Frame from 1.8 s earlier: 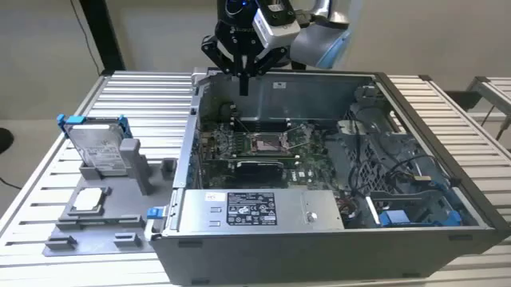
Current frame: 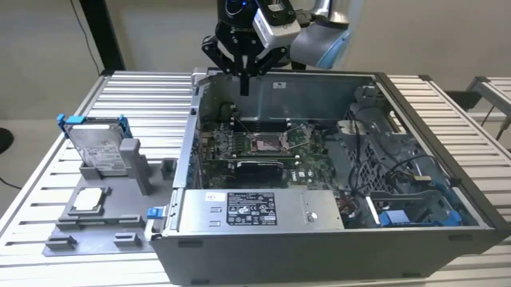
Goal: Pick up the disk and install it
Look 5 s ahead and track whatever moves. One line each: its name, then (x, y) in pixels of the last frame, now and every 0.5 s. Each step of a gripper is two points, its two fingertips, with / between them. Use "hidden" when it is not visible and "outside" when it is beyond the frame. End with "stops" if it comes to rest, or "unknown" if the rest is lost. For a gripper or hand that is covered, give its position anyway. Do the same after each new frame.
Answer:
black robot gripper: (242, 95)/(246, 95) (242, 95)/(246, 95) (242, 95)/(246, 95) (240, 94)/(244, 94) (235, 93)/(239, 93) (228, 93)/(232, 93) (223, 92)/(227, 92) (217, 92)/(221, 92) (210, 92)/(214, 92) (202, 92)/(206, 92) (193, 92)/(197, 92)

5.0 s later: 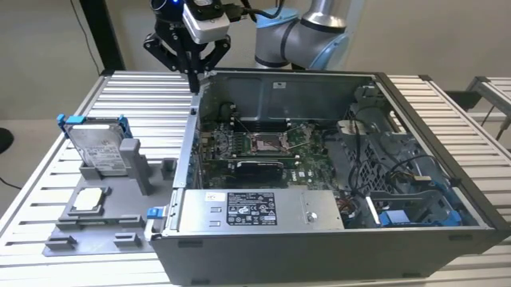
black robot gripper: (193, 92)/(197, 92) (185, 92)/(189, 92) (176, 92)/(180, 92) (166, 92)/(170, 92) (156, 91)/(160, 91) (146, 91)/(150, 91) (136, 91)/(140, 91) (125, 91)/(129, 91) (113, 91)/(117, 91) (102, 91)/(106, 91) (91, 91)/(95, 91)

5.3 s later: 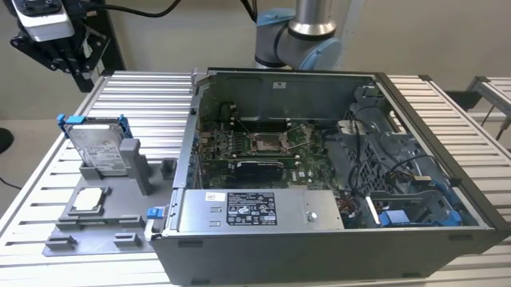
black robot gripper: (85, 91)/(89, 91) (74, 91)/(78, 91) (66, 92)/(70, 92) (58, 92)/(62, 92) (56, 93)/(60, 93) stops

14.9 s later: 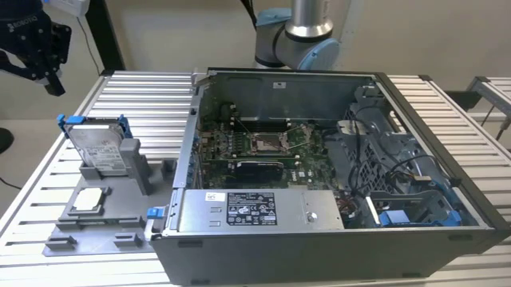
black robot gripper: (56, 95)/(60, 93) (56, 95)/(59, 93) (56, 95)/(59, 93) (56, 95)/(59, 93) (56, 96)/(59, 93) (56, 96)/(60, 93) (56, 97)/(61, 92) (55, 99)/(62, 90) (55, 100)/(63, 89) (55, 102)/(65, 90) (55, 105)/(66, 90)

